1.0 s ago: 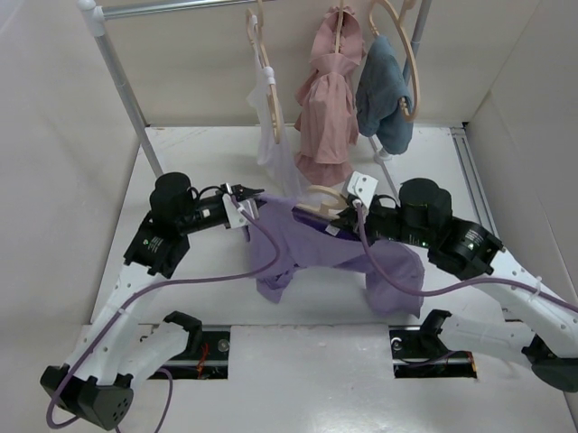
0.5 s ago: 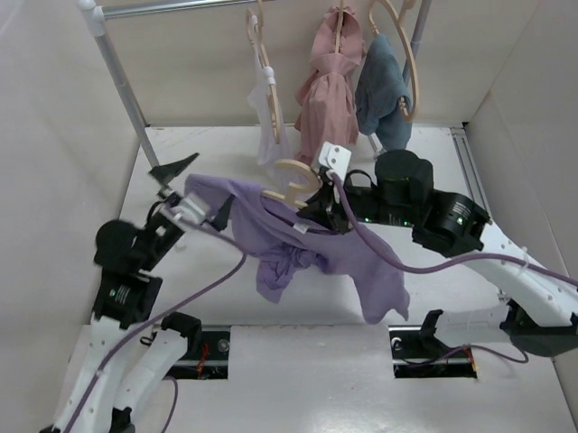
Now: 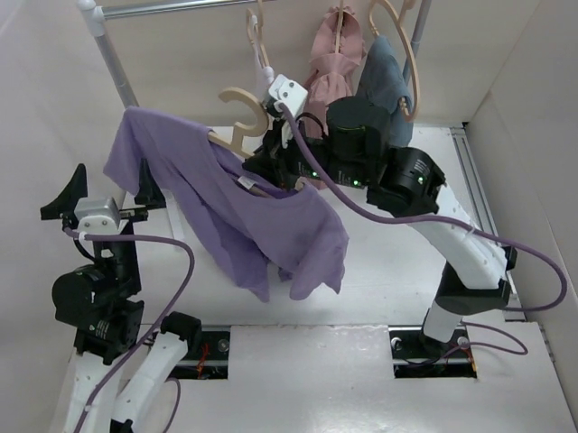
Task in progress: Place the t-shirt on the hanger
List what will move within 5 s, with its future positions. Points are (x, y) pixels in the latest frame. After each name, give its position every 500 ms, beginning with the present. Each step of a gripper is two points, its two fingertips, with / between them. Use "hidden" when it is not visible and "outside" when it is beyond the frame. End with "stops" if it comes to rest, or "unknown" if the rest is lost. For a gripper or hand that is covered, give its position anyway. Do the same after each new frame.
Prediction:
purple t-shirt: (239, 200) (233, 187) (228, 174) (225, 161) (220, 162) (224, 171) (225, 170) (223, 156) (220, 141) stops
beige clothes hanger: (233, 149) (226, 136) (218, 122) (212, 111) (211, 115) (210, 113) (204, 103) (200, 80) (195, 57) (190, 50) (197, 55)
robot's left gripper: (83, 162)/(144, 156) (149, 165)/(201, 187) (201, 181)/(237, 206) (194, 177)/(233, 196) (206, 190)/(217, 195) (206, 190)/(210, 192) (198, 175)/(202, 176) (190, 145)/(194, 145) (193, 121)/(196, 121) (188, 110)/(191, 110) (175, 102)/(194, 104)
robot's right gripper: (244, 160)/(246, 158) (227, 138)/(230, 136) (206, 131)/(209, 130) (208, 128)/(211, 127) (202, 130)/(205, 130) (191, 125)/(200, 125) (179, 130)/(212, 120) (219, 113)/(258, 101) (240, 131)/(278, 117) (242, 137)/(280, 122) (244, 140)/(283, 124)

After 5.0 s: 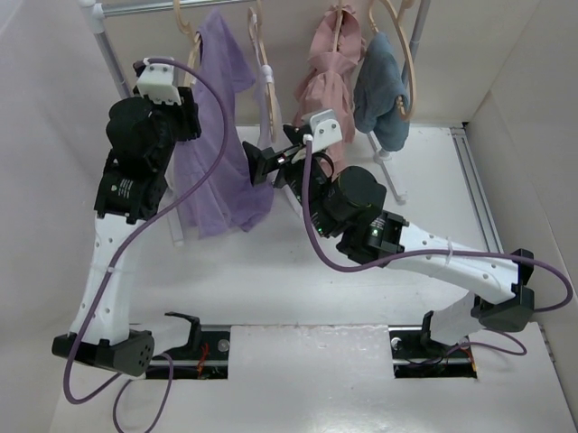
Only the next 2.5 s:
robot's left gripper: (175, 102)/(194, 104) (183, 83)/(198, 84) (159, 60)/(200, 64) (76, 111)/(135, 100) (117, 235)/(153, 215) (111, 235)/(144, 210)
robot's right gripper: (244, 140)/(283, 124) (245, 143)/(284, 127) (245, 147)/(283, 130) (268, 188)/(304, 159) (352, 245)/(386, 241) (386, 237)/(419, 243)

